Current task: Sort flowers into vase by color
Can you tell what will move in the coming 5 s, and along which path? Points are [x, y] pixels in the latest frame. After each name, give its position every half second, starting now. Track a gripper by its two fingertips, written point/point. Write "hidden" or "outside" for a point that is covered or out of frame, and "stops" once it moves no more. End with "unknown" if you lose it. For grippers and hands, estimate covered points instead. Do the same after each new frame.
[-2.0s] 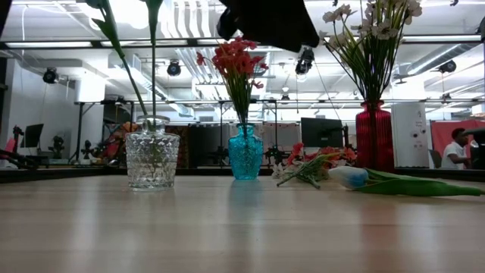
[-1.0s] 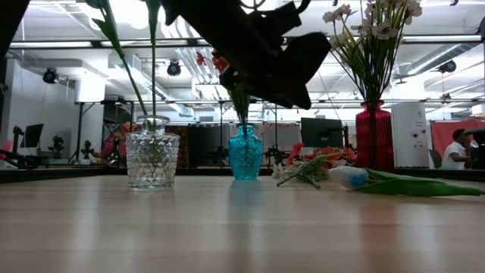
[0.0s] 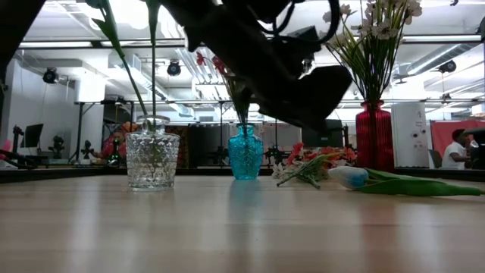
robot's left gripper: [309, 126]/[324, 130] [310, 134]/[324, 138] [333, 76]/[347, 74] [307, 17]/[311, 10] [301, 50]/[302, 46] [314, 84]/[313, 79] [311, 111]/[311, 108] [309, 122]/[306, 119] [300, 143]/[296, 140] [294, 154]/[294, 154] [284, 161]/[287, 163]

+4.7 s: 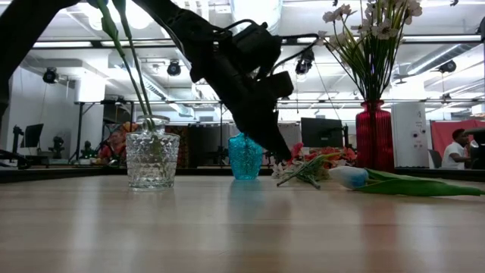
red flower sprig: [317, 162] [317, 162] [317, 162] [317, 162] [320, 162] [336, 162] [345, 155] [336, 136] [315, 83] hidden hidden
white flower sprig: [297, 173] [297, 173] [297, 173] [297, 173] [300, 173] [317, 173] [327, 173] stops
robot's left gripper: [288, 159]/[289, 160] [282, 162]/[287, 163] [288, 163]/[294, 164] [290, 168]/[300, 171] [289, 180]/[301, 183] [293, 182]/[294, 182] [294, 175]/[295, 175] [288, 149]/[288, 149] [272, 91]/[272, 91] [263, 28]/[263, 28] outside

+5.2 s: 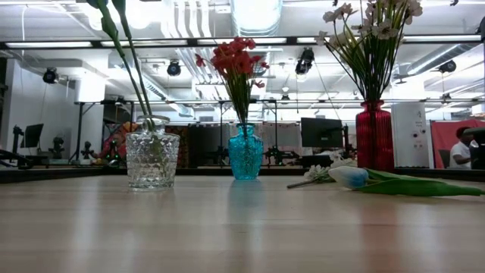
clear glass vase: [152, 155] [174, 155] [186, 155] stops
robot's right gripper: outside outside outside outside outside outside outside [262, 1]/[263, 2] [257, 40]/[258, 41] [255, 51]/[255, 52] [254, 54]/[255, 55]

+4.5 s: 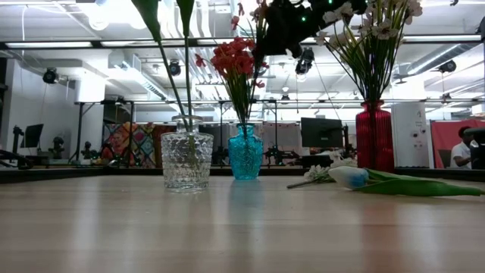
red flower sprig: [257, 42] [257, 45] [258, 48] [258, 53] [258, 66] [257, 83] [259, 88] stops
robot's right gripper: [255, 52]/[255, 53] [254, 54]/[255, 55] [254, 57]/[254, 57] [254, 60]/[256, 61] [254, 63]/[259, 66] [261, 62]/[270, 67] [269, 35]/[279, 43] outside outside outside outside

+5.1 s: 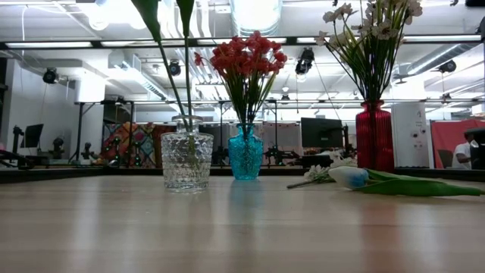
blue and white tulip: [402, 184] [402, 184] [402, 184] [402, 184] [399, 184] [377, 105] [337, 44] [292, 30] [247, 17] [229, 11] [227, 10]
robot's right gripper: outside outside/[483, 140] [460, 159]/[449, 161] [452, 205]/[444, 196] [449, 203]/[448, 202] [399, 125]/[399, 125] [306, 14]/[306, 14] outside outside outside outside

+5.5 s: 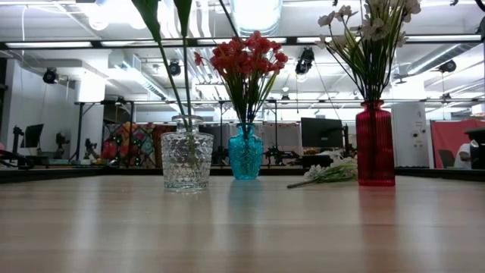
blue and white tulip: [225, 9] [221, 10] [217, 11] [196, 13] [175, 15] [178, 24] [182, 32] [181, 44] [180, 53] [195, 58] [215, 61]

